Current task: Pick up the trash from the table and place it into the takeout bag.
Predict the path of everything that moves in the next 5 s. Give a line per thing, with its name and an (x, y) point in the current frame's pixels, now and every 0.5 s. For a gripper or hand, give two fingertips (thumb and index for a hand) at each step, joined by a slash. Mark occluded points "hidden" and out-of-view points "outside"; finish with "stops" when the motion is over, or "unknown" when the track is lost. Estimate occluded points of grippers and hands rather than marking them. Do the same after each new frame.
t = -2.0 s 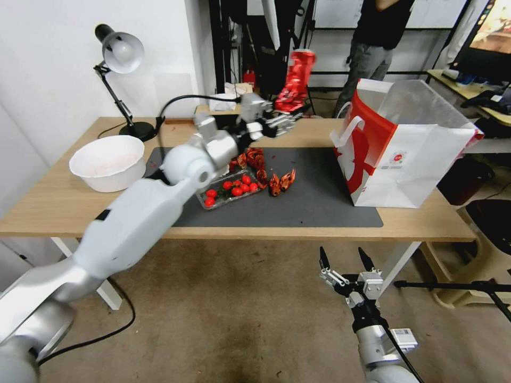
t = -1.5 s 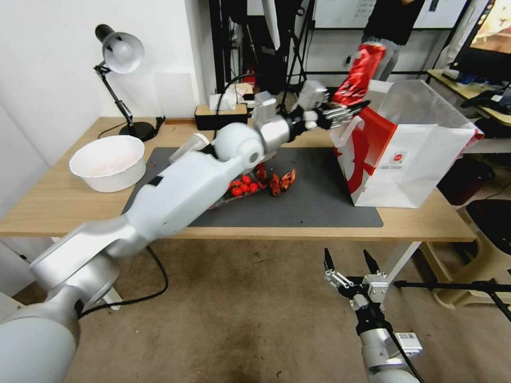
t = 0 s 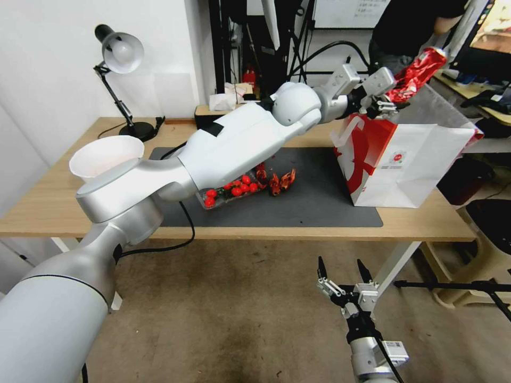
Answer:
robot's left gripper: (395, 85)/(407, 104) (388, 84)/(405, 112) (361, 75)/(386, 104) (300, 91)/(327, 113) (217, 110)/(248, 124) (163, 142)/(198, 144) (151, 172)/(187, 172) (146, 197)/(182, 195) (144, 200)/(179, 198) (139, 201)/(176, 197) (149, 178)/(184, 176)
robot's right gripper: (358, 259)/(321, 256) (357, 259)/(321, 257) (355, 259)/(319, 257) (354, 258)/(318, 256) (351, 259)/(316, 258) (348, 257)/(313, 257) (348, 257)/(313, 257) (350, 251)/(314, 252) stops

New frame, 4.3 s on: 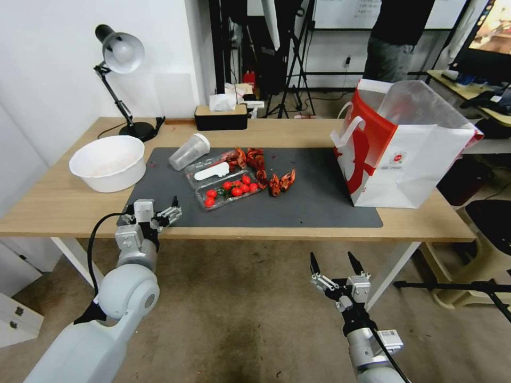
clear plastic cup with white lid: (189, 152) (189, 152) (189, 152) (189, 152) (189, 152) (191, 152) (205, 131) (220, 111) (235, 90) (316, 56) (391, 59)
robot's left gripper: (141, 200)/(178, 196) (137, 200)/(174, 196) (165, 148)/(198, 148) (182, 131)/(211, 138) (185, 137)/(211, 146) (175, 144)/(200, 152) (173, 151)/(195, 157) (182, 150)/(194, 152) (231, 105)/(235, 105) (318, 72)/(320, 72) (395, 78)/(396, 78)

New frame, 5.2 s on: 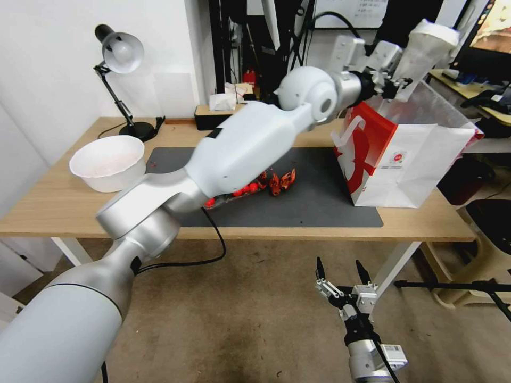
clear plastic cup with white lid: (422, 60) (414, 89) hidden hidden hidden hidden hidden hidden hidden hidden hidden
human hand on the left: outside outside outside outside outside (390, 57)/(385, 61) (410, 51)/(405, 54) (413, 51)/(407, 54) (409, 53)/(404, 57) (406, 55)/(401, 59) (406, 55)/(401, 59)
robot's left gripper: (408, 80)/(410, 81) (395, 99)/(404, 103) (362, 85)/(390, 97) (319, 78)/(354, 90) (249, 107)/(281, 115) (173, 161)/(209, 168) (142, 197)/(179, 198) (141, 224)/(178, 223) (141, 229)/(178, 229) (141, 237)/(177, 236) (141, 241)/(177, 240)
robot's right gripper: (357, 260)/(320, 257) (357, 261)/(320, 258) (354, 261)/(318, 258) (354, 260)/(317, 257) (354, 256)/(317, 255) (352, 258)/(315, 257) (352, 253)/(314, 254) (355, 249)/(318, 252) (356, 245)/(320, 249) (360, 239)/(323, 242) (357, 243)/(322, 246)

